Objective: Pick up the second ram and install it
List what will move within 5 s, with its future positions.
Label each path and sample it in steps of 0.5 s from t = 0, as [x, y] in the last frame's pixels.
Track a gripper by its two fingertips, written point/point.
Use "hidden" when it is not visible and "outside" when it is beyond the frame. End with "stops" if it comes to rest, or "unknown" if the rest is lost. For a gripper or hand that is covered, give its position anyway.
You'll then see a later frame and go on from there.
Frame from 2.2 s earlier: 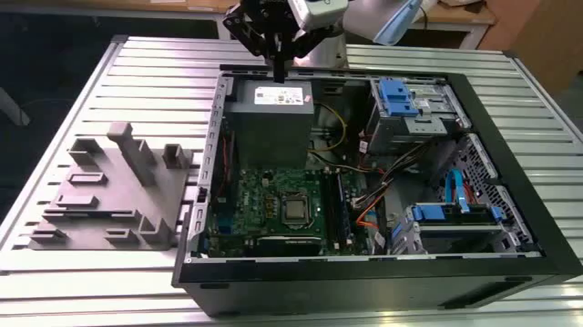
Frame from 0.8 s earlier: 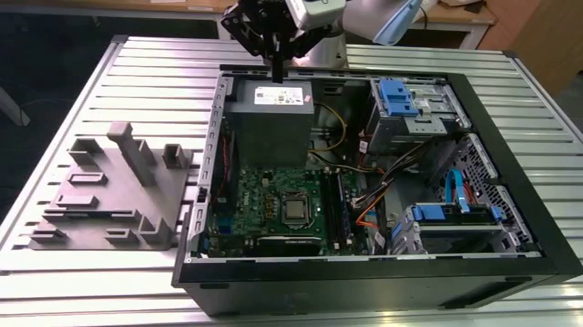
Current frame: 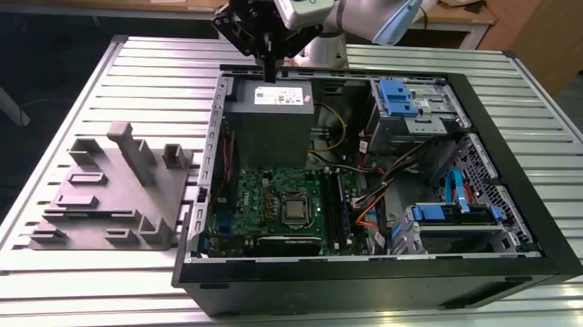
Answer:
gripper: [271, 86]/[271, 86] [264, 86]/[264, 86] [256, 86]/[256, 86] [247, 86]/[247, 86] [239, 86]/[239, 86] [230, 87]/[230, 87] [221, 87]/[221, 87] [212, 87]/[212, 87] [202, 87]/[202, 87] [193, 87]/[193, 87] [183, 87]/[183, 87]

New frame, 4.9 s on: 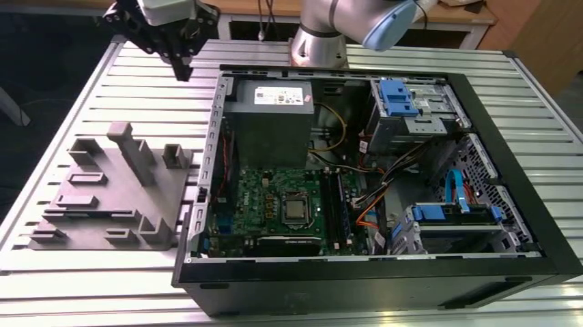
gripper: [185, 87]/[185, 87] [175, 87]/[175, 87] [164, 87]/[164, 87] [153, 87]/[153, 87] [142, 88]/[142, 88] [132, 88]/[132, 88] [122, 88]/[122, 88] [116, 90]/[116, 90] [112, 93]/[112, 93] [108, 98]/[108, 98] [102, 106]/[102, 106]

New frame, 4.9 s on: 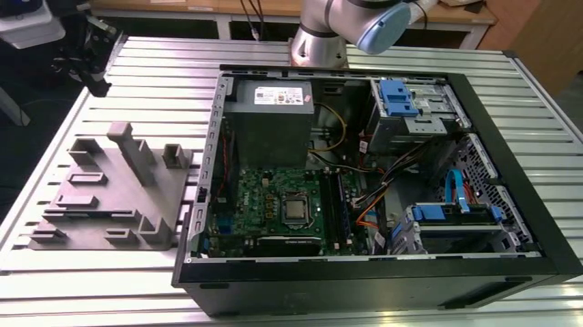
gripper: [103, 104]/[103, 104] [97, 112]/[97, 112] [93, 118]/[93, 118] [89, 124]/[89, 124] [85, 129]/[85, 129] [81, 135]/[81, 135] [77, 141]/[77, 141] [75, 148]/[75, 148] [74, 155]/[74, 155] [73, 162]/[73, 162] [73, 167]/[73, 167]

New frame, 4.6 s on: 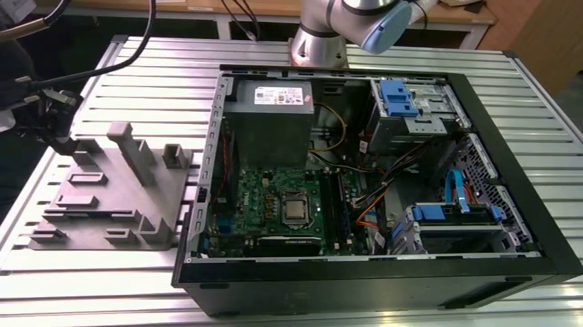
gripper: [73, 163]/[73, 163] [73, 168]/[73, 168] [73, 174]/[73, 174] [73, 179]/[73, 179] [73, 183]/[73, 183] stops

